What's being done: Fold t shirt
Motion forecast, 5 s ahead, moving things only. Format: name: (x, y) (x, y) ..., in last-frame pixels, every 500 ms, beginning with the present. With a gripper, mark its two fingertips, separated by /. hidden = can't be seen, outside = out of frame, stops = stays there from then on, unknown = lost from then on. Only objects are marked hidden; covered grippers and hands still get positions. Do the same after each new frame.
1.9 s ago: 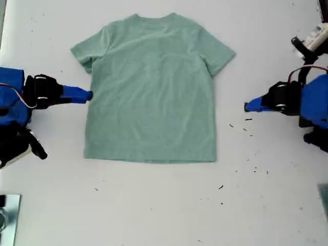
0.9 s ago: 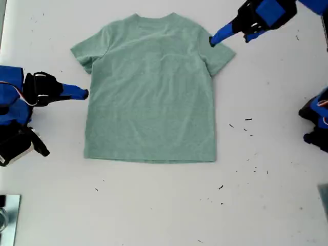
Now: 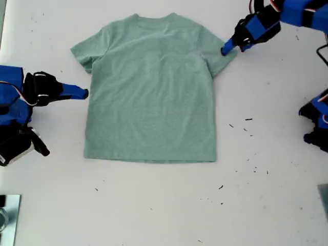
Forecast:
green t-shirt: (152, 90) (154, 90) (156, 90) (151, 93) (149, 94) (149, 94) (149, 94) (149, 94) (149, 94) (146, 93) (143, 92)
robot's left gripper: (87, 100)/(87, 100) (87, 100)/(87, 100) (87, 101)/(87, 101) (88, 103)/(88, 103) (88, 103)/(88, 103) (88, 104)/(88, 103) (84, 101)/(84, 101) (70, 35)/(70, 35) (72, 30)/(85, 28) (91, 47)/(102, 46) (96, 52)/(97, 52)
robot's right gripper: (242, 53)/(232, 55) (236, 54)/(236, 55) (230, 39)/(229, 39) (173, 37)/(172, 37) (156, 42)/(147, 42) (212, 44)/(205, 44) (263, 105)/(261, 105) (258, 104)/(256, 105) (254, 103)/(253, 103) stops

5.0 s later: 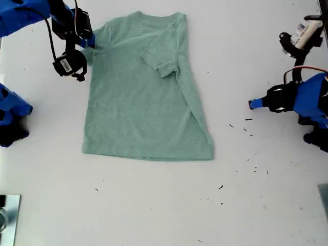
green t-shirt: (143, 92) (146, 92) (150, 95) (152, 96) (152, 96) (152, 96) (152, 96) (158, 98) (175, 105) (172, 104) (169, 103)
robot's left gripper: (96, 52)/(97, 52) (113, 29)/(113, 29) (160, 61)/(161, 61) (127, 27)/(129, 27) (87, 99)/(88, 99) stops
robot's right gripper: (254, 104)/(253, 104) (254, 104)/(253, 104) (255, 104)/(253, 104) (255, 104)/(253, 104) (255, 104)/(253, 104) (242, 117)/(234, 119) (222, 132)/(205, 138) (222, 138)/(222, 138) (237, 132)/(237, 132) (186, 139)/(186, 139) (186, 140)/(171, 147)

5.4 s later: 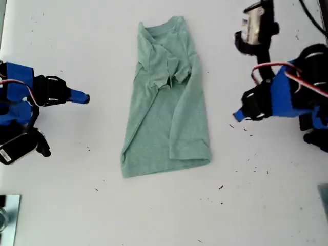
green t-shirt: (167, 103) (167, 103) (167, 103) (164, 102) (156, 102) (157, 102) (164, 101) stops
robot's left gripper: (89, 100)/(89, 100) (79, 126)/(80, 126) (95, 154)/(111, 159) (118, 152)/(132, 157) (110, 145)/(110, 145) (145, 149)/(145, 149) (164, 149)/(179, 157) (129, 101)/(133, 102) (85, 112)/(85, 112) (102, 130)/(115, 132) (133, 151)/(148, 157)
robot's right gripper: (245, 113)/(240, 115) (262, 110)/(260, 110) (260, 110)/(259, 110) (259, 111)/(257, 111) (259, 113)/(258, 113) (258, 112)/(257, 112) (259, 113)/(257, 113) (259, 113)/(257, 114) (259, 114)/(258, 114) (236, 122)/(225, 126) (202, 146)/(184, 152)

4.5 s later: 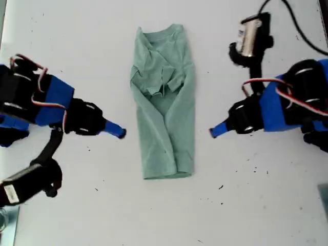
green t-shirt: (164, 101) (164, 101) (164, 101) (164, 102) (163, 110) (163, 124) (160, 104) (157, 83) (157, 80) stops
robot's left gripper: (105, 133)/(118, 136) (135, 151)/(150, 157) (140, 155)/(155, 162) (145, 157)/(146, 158) (150, 174)/(150, 174) (150, 180)/(150, 180) (151, 98)/(151, 99) (136, 35)/(149, 32) (106, 43)/(113, 42) (87, 108)/(87, 108) (87, 126)/(89, 126)
robot's right gripper: (232, 125)/(218, 128) (202, 147)/(184, 153) (196, 154)/(179, 160) (186, 160)/(184, 160) (186, 173)/(185, 174) (184, 171)/(183, 171) (181, 91)/(180, 91) (214, 23)/(201, 14) (252, 53)/(243, 47) (253, 105)/(251, 105) (253, 105)/(251, 106)

